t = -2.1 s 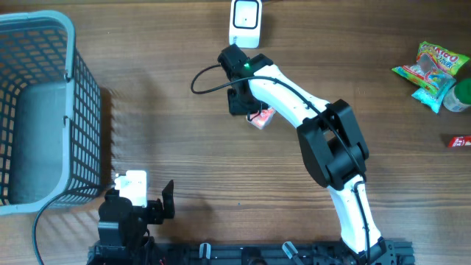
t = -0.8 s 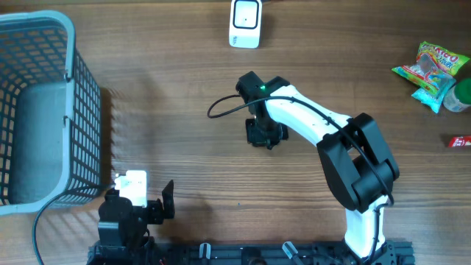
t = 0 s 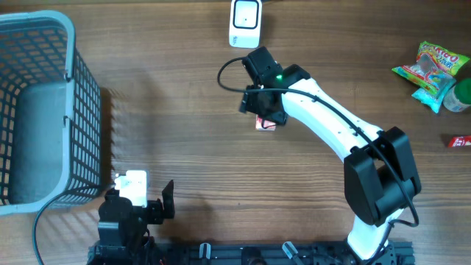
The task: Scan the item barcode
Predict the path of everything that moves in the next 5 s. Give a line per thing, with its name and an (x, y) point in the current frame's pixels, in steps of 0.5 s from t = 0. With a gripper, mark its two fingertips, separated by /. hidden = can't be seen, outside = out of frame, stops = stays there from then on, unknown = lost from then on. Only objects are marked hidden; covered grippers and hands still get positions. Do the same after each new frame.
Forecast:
small pink packet: (266, 119) hidden hidden hidden (266, 120) (267, 118) (258, 109) (249, 95) (254, 81) (263, 43) hidden
robot's right gripper: (247, 107)/(273, 117) (246, 104)/(263, 134) (252, 108)/(255, 140) (262, 102)/(263, 133) (267, 104)/(267, 134) (272, 107)/(273, 136) (262, 92)/(271, 107) (235, 91)/(246, 99) (246, 72)/(260, 75) (262, 8)/(276, 7) outside

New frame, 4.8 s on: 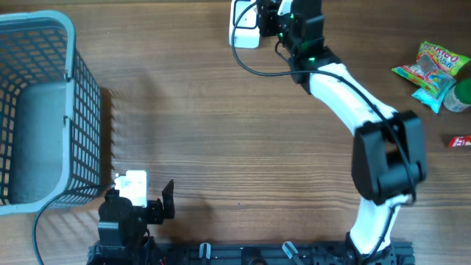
small pink packet: hidden hidden hidden (373, 70) (402, 94) (409, 100) stops
robot's right gripper: outside outside (259, 9)/(268, 7) (350, 46)/(361, 45) (398, 71)/(434, 85) (383, 60)/(428, 78) (396, 113)/(447, 133) (409, 114)/outside (369, 143)/(432, 131) (356, 132)/(407, 124) (344, 135)/(385, 133)

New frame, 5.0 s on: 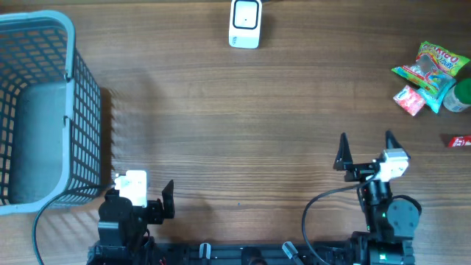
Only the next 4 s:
robot's left gripper: (132, 181)/(170, 183) (132, 181)/(170, 183) (139, 184)/(176, 187) (128, 145)/(168, 149) (120, 139)/(161, 139) stops

